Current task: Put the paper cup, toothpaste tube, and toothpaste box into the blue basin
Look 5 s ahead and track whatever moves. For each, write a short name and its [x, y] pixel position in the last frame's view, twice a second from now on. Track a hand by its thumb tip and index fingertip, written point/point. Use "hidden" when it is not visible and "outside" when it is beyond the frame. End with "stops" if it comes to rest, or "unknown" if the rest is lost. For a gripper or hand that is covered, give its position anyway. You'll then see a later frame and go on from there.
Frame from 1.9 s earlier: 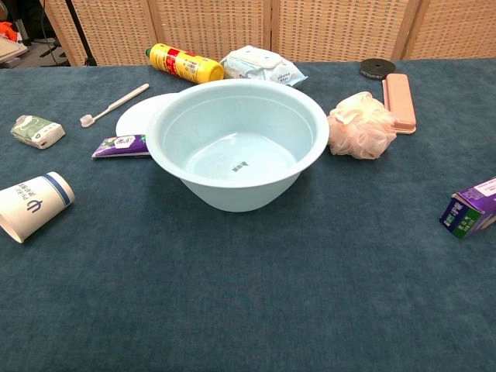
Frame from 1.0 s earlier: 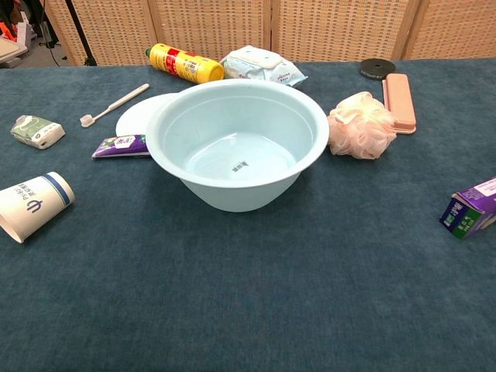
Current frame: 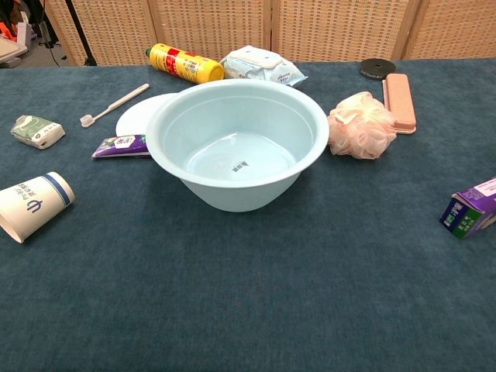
white paper cup: [33, 206] [33, 206] [33, 206] [33, 206] [33, 206] [32, 205] [30, 202] [23, 197] [16, 170] [57, 104] [146, 76]
left robot hand: outside outside outside [0, 194]/[28, 159] [0, 200]/[28, 180] [0, 202]/[24, 190] [2, 198]/[13, 188] [2, 190]/[3, 179] [0, 157]/[0, 146] [33, 89]/[37, 77] [126, 62]/[131, 50]

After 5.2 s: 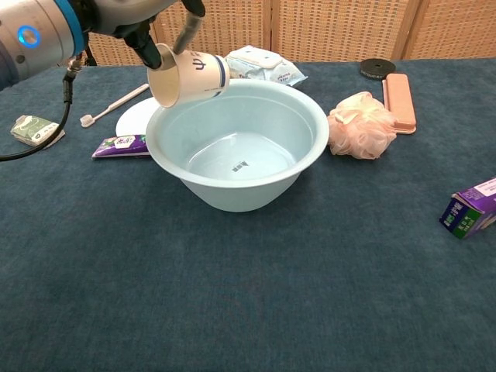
white paper cup: [188, 76] [212, 151] [241, 161] stops
purple toothpaste tube: [136, 146] [136, 146] [136, 146] [136, 146] [136, 146] [136, 146] [136, 146] [135, 146] [135, 146] [123, 122] [97, 79]
left robot hand: [172, 64]/[177, 52] [189, 85]/[222, 37] [109, 98]/[142, 52] [28, 128]/[64, 89] [81, 125]/[102, 92] [101, 135]/[115, 105] [119, 147]/[133, 120] [128, 155]/[142, 130] [128, 157]/[141, 136] [114, 132]/[128, 110] [87, 89]/[98, 67]

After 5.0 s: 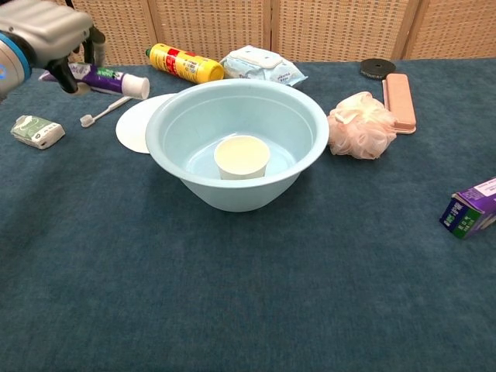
purple toothpaste tube: [97, 79] [128, 40] [207, 75] [221, 121] [237, 160] [241, 167] stops
left robot hand: [87, 89]/[98, 67] [115, 52]/[128, 25] [194, 84]/[209, 59] [191, 90]/[207, 58] [149, 95]/[168, 57] [53, 109]/[74, 67] outside outside outside outside outside

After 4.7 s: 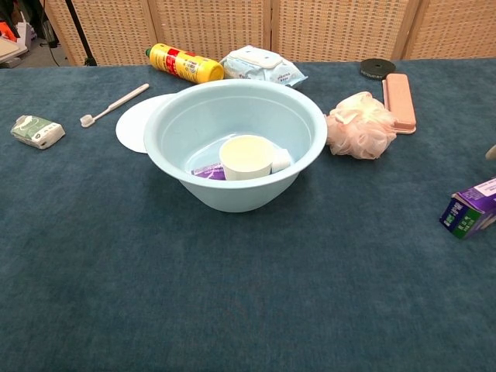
purple toothpaste box: [490, 202] [490, 202] [492, 207] [494, 207] [491, 161] [447, 92] [364, 59] [283, 58] [252, 87] [240, 126] [237, 140]
right robot hand: [494, 202]/[487, 157] [494, 213]/[490, 173] outside outside outside [440, 78]/[422, 42] [379, 72]/[359, 34] [299, 68]/[277, 29] [277, 74]/[247, 36] [291, 77]/[254, 37] [381, 93]/[345, 46]

